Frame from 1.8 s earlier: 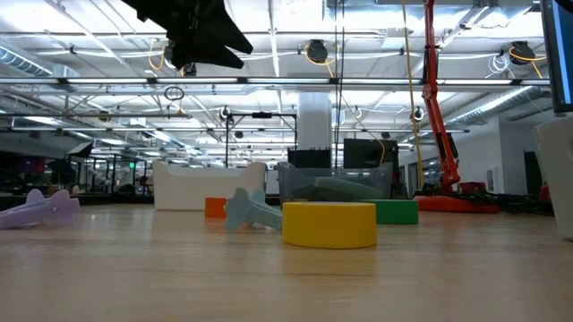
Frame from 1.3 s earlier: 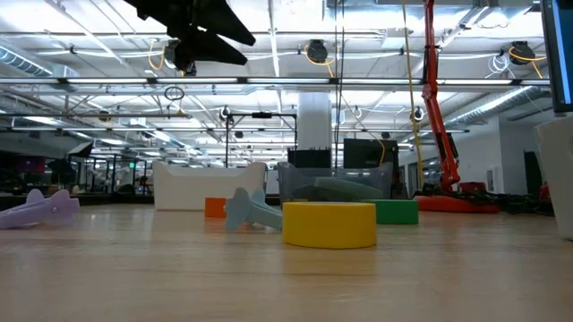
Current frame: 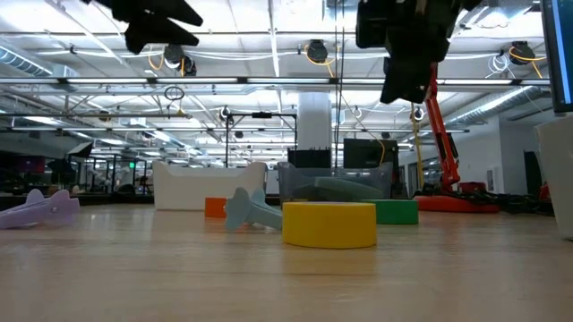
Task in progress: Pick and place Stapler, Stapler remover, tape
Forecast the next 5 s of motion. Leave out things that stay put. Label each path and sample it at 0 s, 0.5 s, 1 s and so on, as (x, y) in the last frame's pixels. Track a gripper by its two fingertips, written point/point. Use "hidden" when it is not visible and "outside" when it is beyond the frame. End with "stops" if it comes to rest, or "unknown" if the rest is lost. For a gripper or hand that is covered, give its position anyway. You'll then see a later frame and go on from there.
green tape roll: (389, 212) (389, 212) (389, 212) (389, 212) (389, 212) (396, 196) (403, 176) (428, 61) hidden hidden hidden
robot's left gripper: (200, 41)/(204, 22) (169, 61)/(169, 42) (166, 67)/(165, 48) stops
robot's right gripper: (386, 102)/(385, 104) (396, 140)/(397, 141) (378, 138)/(379, 139) (380, 147)/(386, 154) (393, 185)/(403, 191) (405, 220)/(416, 221) (427, 214)/(429, 214) (425, 90)/(426, 94) outside outside outside

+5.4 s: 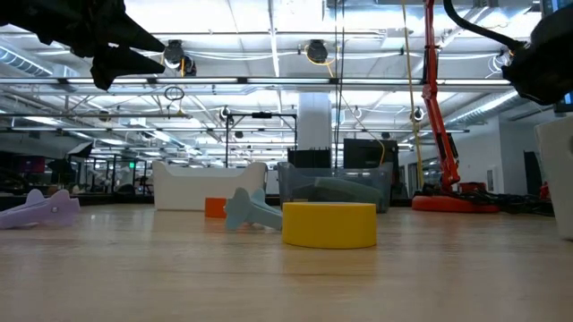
robot's left gripper: (165, 67)/(165, 47) (166, 67)/(165, 47) (166, 67)/(165, 47) (165, 66)/(164, 46) (165, 66)/(164, 46) (167, 58)/(164, 37) (170, 47)/(165, 22) (168, 54)/(163, 30) (166, 59)/(162, 38) (161, 70)/(156, 50) (160, 71)/(155, 52)
robot's right gripper: outside outside outside outside (554, 40)/(554, 40) (418, 3)/(418, 3) outside (343, 37)/(342, 40) (325, 113)/(325, 116) (343, 134)/(344, 145) (330, 132)/(336, 159)

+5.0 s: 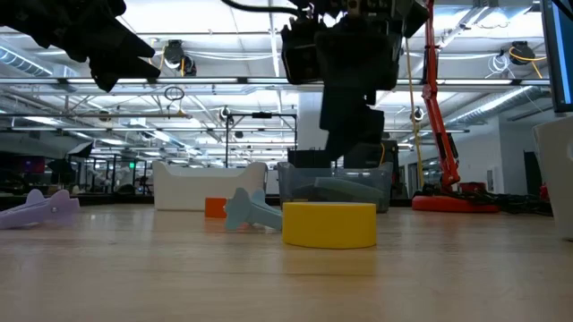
yellow tape roll: (329, 224) (332, 224) (337, 221) (351, 170) (367, 26) hidden hidden hidden hidden hidden hidden
robot's right gripper: (330, 132)/(336, 159) (335, 199)/(343, 219) (340, 215)/(345, 226) (348, 213)/(349, 215) (406, 21)/(406, 29) outside outside outside outside outside (544, 23)/(545, 25)

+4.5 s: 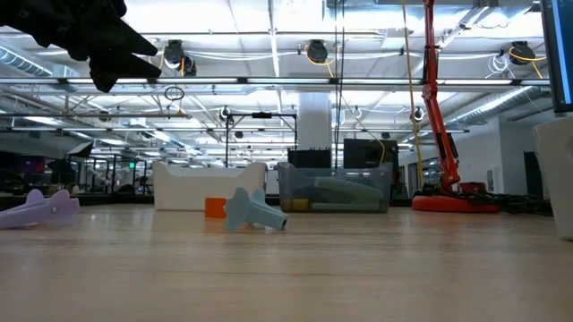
robot's left gripper: (162, 71)/(158, 51) (161, 71)/(158, 50) (180, 44)/(178, 20) (221, 45)/(228, 26) (257, 78)/(270, 66) (257, 143)/(271, 130) (240, 163)/(256, 157) (239, 169)/(255, 160) (233, 203)/(254, 199) (238, 203)/(252, 200) (247, 200)/(247, 200)
robot's right gripper: outside (544, 23)/(545, 25) (451, 42)/(451, 42) (469, 44)/(469, 44) (484, 53)/(484, 53) (487, 48)/(487, 48) stops

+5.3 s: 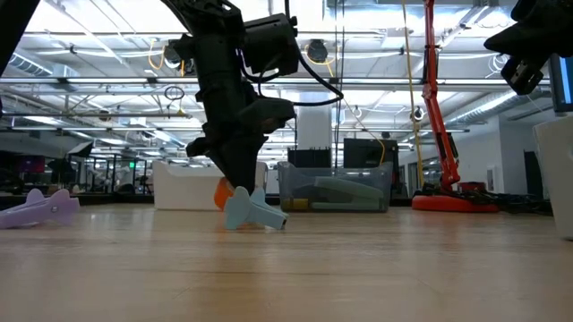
orange tape roll: (231, 196) (229, 197) (223, 207) (229, 196) (261, 139) (292, 83) hidden hidden hidden hidden hidden
robot's left gripper: (248, 200)/(248, 199) (255, 190)/(258, 189) (252, 189)/(266, 183) (241, 189)/(255, 186) (233, 221)/(247, 221) (267, 157)/(270, 155) outside outside outside outside outside
robot's right gripper: (487, 48)/(487, 48) (487, 48)/(487, 48) (487, 48)/(487, 48) (487, 48)/(487, 48) (487, 48)/(487, 48) (487, 48)/(487, 48) (486, 47)/(486, 47) (483, 24)/(483, 24) outside outside outside

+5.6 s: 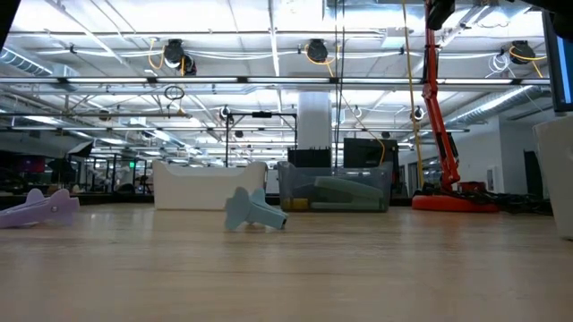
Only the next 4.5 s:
robot's left gripper: outside outside outside outside outside outside outside (326, 12)/outside (328, 61)/(341, 37) (316, 75)/(328, 49)

